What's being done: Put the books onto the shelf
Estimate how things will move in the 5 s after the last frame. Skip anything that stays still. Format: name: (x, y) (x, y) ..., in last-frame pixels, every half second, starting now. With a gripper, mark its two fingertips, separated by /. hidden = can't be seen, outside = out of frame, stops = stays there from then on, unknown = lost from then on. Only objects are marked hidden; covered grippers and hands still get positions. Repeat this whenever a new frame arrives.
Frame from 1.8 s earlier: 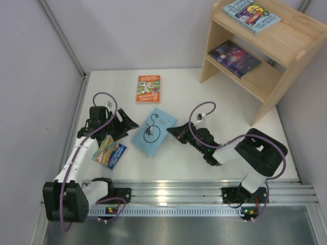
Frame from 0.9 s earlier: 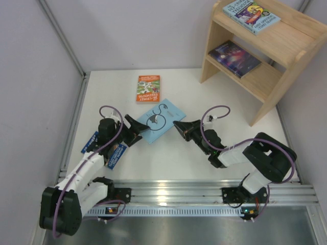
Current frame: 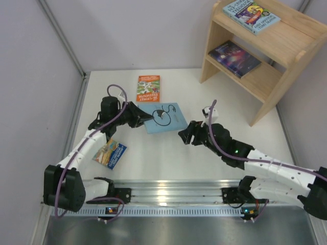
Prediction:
light blue book with black line drawing: (162, 118) (168, 117) (170, 118) (172, 120) (178, 112) (185, 99) (198, 84) (211, 68) (223, 55) (225, 58) (227, 60)
robot's left gripper: (152, 118)/(153, 117) (158, 115)/(159, 114) (159, 117)/(160, 116) (160, 118)/(160, 116) (156, 121)/(161, 111) (121, 99)/(130, 87) (122, 115)/(131, 104) (125, 117)/(135, 107) stops
robot's right gripper: (179, 132)/(190, 131) (179, 132)/(187, 120) (174, 134)/(178, 122) (174, 131)/(176, 124) (173, 124)/(174, 122) (192, 97)/(193, 95) (219, 58)/(220, 57) (227, 59)/(228, 58) (224, 61)/(224, 60) (228, 63)/(229, 62) (230, 63)/(231, 62)

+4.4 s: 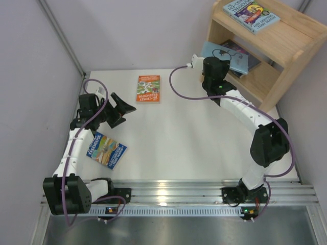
light blue book with black line drawing: (225, 58) (227, 59) (229, 60) (231, 60) (233, 61) (234, 61) (234, 61) (235, 60) stops
robot's right gripper: (227, 63)/(228, 61) (230, 63)/(231, 61) (230, 65)/(231, 64) (230, 65)/(232, 62) (225, 69)/(229, 64) (224, 66)/(227, 62) (219, 71)/(224, 63) (220, 68)/(223, 63) stops

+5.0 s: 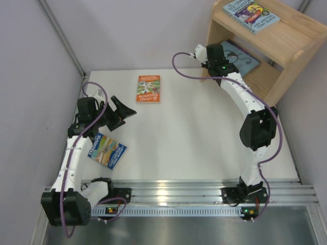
robot's left gripper: (125, 121)/(135, 112) (125, 120)/(135, 111) (127, 120)/(138, 111) (127, 120)/(138, 111) (128, 120)/(139, 112) (129, 121)/(140, 112) (130, 121)/(141, 113) (130, 121)/(142, 113) (130, 121)/(142, 112) (128, 100)/(139, 91) (134, 93)/(142, 86)
robot's right gripper: (221, 66)/(223, 62) (223, 62)/(225, 58) (221, 64)/(224, 60) (222, 66)/(225, 62) (223, 64)/(224, 62) (226, 62)/(228, 60) (225, 62)/(226, 60) (222, 64)/(226, 58) (207, 65)/(214, 56) (164, 74)/(177, 71) (163, 86)/(173, 87)

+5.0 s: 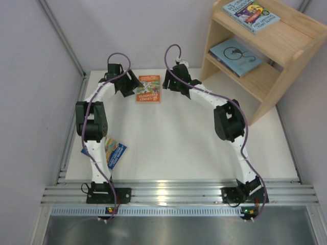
orange paperback book: (148, 89) (149, 89) (163, 114) (168, 122) (169, 124) (167, 124) (165, 123) (165, 118) (164, 110) (164, 105) (165, 105)
robot's left gripper: (134, 93)/(142, 86) (139, 97)/(143, 94) (152, 121)/(157, 118) (149, 127)/(158, 122) (156, 128)/(161, 125) (154, 127)/(155, 125) (153, 127)/(155, 126) (145, 127)/(153, 120) (146, 125)/(152, 114) (148, 118)/(152, 108) (151, 113)/(152, 110)
robot's right gripper: (163, 86)/(173, 88) (155, 96)/(160, 97) (176, 126)/(178, 126) (180, 131)/(191, 131) (176, 123)/(187, 124) (173, 123)/(182, 126) (168, 120)/(175, 124) (172, 123)/(173, 125) (169, 111)/(170, 113) stops

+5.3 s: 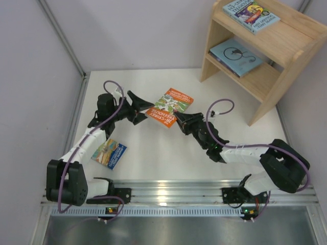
orange paperback book: (170, 107) (168, 101) (166, 102) (169, 108) (174, 110) (176, 106) (197, 69) (236, 17) (243, 12) (248, 11) (250, 11)
robot's left gripper: (149, 115)/(154, 104) (151, 114)/(156, 104) (152, 107)/(153, 105) (154, 107)/(155, 104) (156, 107)/(156, 103) (157, 109)/(158, 104) (128, 79)/(128, 65) (135, 108)/(141, 96) (146, 126)/(155, 117) (151, 128)/(161, 119) (151, 127)/(161, 118)
robot's right gripper: (175, 113)/(175, 115) (172, 107)/(172, 109) (170, 108)/(170, 112) (174, 126)/(187, 121) (175, 125)/(182, 114) (176, 114)/(177, 111) (197, 59)/(200, 55) (235, 16)/(238, 12) (244, 13)/(249, 6) (237, 16)/(251, 2) (233, 20)/(250, 8)

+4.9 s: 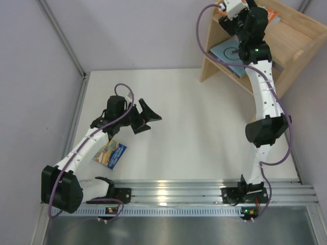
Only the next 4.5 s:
robot's left gripper: (151, 127)/(161, 118) (152, 128)/(162, 119) (152, 128)/(163, 119) (153, 128)/(164, 120) (155, 128)/(166, 120) stops
robot's right gripper: (232, 20)/(249, 7) (232, 21)/(252, 9) (229, 17)/(247, 7) (230, 16)/(246, 7) (230, 14)/(247, 5) (237, 10)/(257, 4) (265, 14)/(285, 15) (269, 23)/(288, 27) (261, 28)/(276, 31) (261, 24)/(270, 26)

